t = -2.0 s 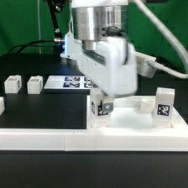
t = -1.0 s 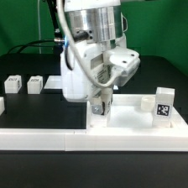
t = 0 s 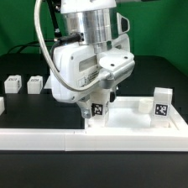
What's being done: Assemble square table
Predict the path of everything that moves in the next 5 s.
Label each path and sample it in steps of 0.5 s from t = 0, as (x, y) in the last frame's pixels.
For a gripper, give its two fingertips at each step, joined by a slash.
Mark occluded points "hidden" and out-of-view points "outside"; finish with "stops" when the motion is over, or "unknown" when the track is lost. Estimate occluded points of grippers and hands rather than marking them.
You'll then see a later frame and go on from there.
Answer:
white square tabletop: (131, 117) (131, 117) (131, 117) (131, 117) (131, 117) (131, 117) (131, 117) (131, 117) (130, 117) (130, 116) (127, 116)
gripper: (109, 102)/(91, 115) (109, 102)/(91, 115) (108, 95)/(96, 107) (109, 78)/(114, 84) (101, 82)/(131, 85) (91, 85)/(125, 85) (76, 104)/(109, 102) (70, 119)/(102, 118) (82, 119)/(89, 119) (84, 119)/(87, 119) (82, 118)/(85, 118)

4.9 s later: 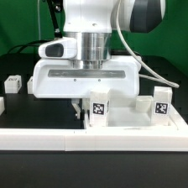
white square tabletop: (130, 116) (116, 114) (108, 112) (101, 109) (92, 108) (83, 107) (75, 107) (70, 109) (69, 110) (77, 111) (89, 112)
white table leg with tags: (100, 108) (86, 104) (88, 102) (94, 101) (104, 99) (110, 96) (105, 93) (103, 90) (104, 90) (107, 88) (113, 84)
white table leg with tags: (162, 107) (148, 107) (142, 100) (137, 92) (125, 86) (110, 82) (86, 81) (72, 80) (63, 83) (58, 84) (60, 83)
gripper: (84, 119)/(87, 119) (72, 114)/(75, 114) (74, 114)/(77, 113) (72, 116)/(74, 115) (73, 117)/(75, 116) (85, 121)/(85, 119) (91, 121)/(90, 120) (97, 122)/(95, 120) (107, 119)/(104, 118) (104, 116)/(101, 116) (134, 111)/(130, 111)

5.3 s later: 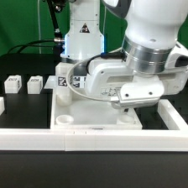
white square tabletop: (95, 112) (92, 115) (107, 115) (119, 113) (121, 115) (120, 116) stops
white table leg with tags: (118, 84) (114, 89) (126, 89) (137, 87) (139, 89) (138, 90) stops
white table leg with tags: (64, 83) (59, 89) (74, 89) (87, 86) (88, 89) (87, 90) stops
gripper: (130, 110)/(127, 111) (126, 111)/(122, 112) (141, 110)/(138, 109) (154, 109)/(151, 109) (154, 111)/(151, 110) (153, 110)/(138, 107) (153, 110)/(125, 103) (154, 109)/(125, 101) (121, 63)/(91, 50) (103, 63)/(77, 45) (71, 44)/(58, 24)

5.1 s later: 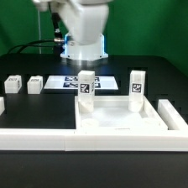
gripper: (61, 43)/(52, 23) (53, 46)/(55, 26) (23, 48)/(45, 39) (21, 51)/(47, 45) (26, 66)/(53, 61) (30, 69)/(56, 63) (20, 66)/(46, 64) (23, 67)/(49, 64) (24, 68)/(50, 65) (24, 69)/(50, 64) (18, 71)/(43, 66)

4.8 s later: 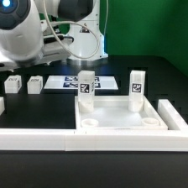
white table leg with tags: (35, 85) (35, 85) (35, 85) (36, 84) (38, 84) (40, 84) (40, 72) (39, 53) (51, 42) (65, 34) (82, 30)
gripper: (17, 69)/(43, 63) (22, 76)/(47, 70) (26, 82)/(50, 76) (25, 85)/(49, 78) (27, 87)/(49, 80) (33, 84)/(43, 81) (32, 74)/(42, 70) (32, 49)/(44, 45) (43, 17)/(57, 14) (47, 8)/(62, 5) (102, 26)/(118, 25)

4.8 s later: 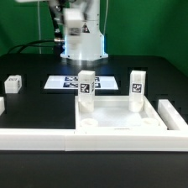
white table leg with tags: (74, 29) (94, 33) (119, 44) (150, 61) (158, 73) (153, 86) (153, 97) (154, 101) (155, 103) (153, 104) (152, 105)
gripper: (73, 24)/(88, 23) (100, 26)/(117, 26) (101, 30)/(118, 31) (156, 57)/(172, 56) (151, 61)/(168, 59) (144, 80)/(160, 78) (143, 90)/(159, 88) (145, 96)/(160, 94) (147, 100)/(162, 98) (140, 101)/(168, 97) (137, 101)/(171, 97)

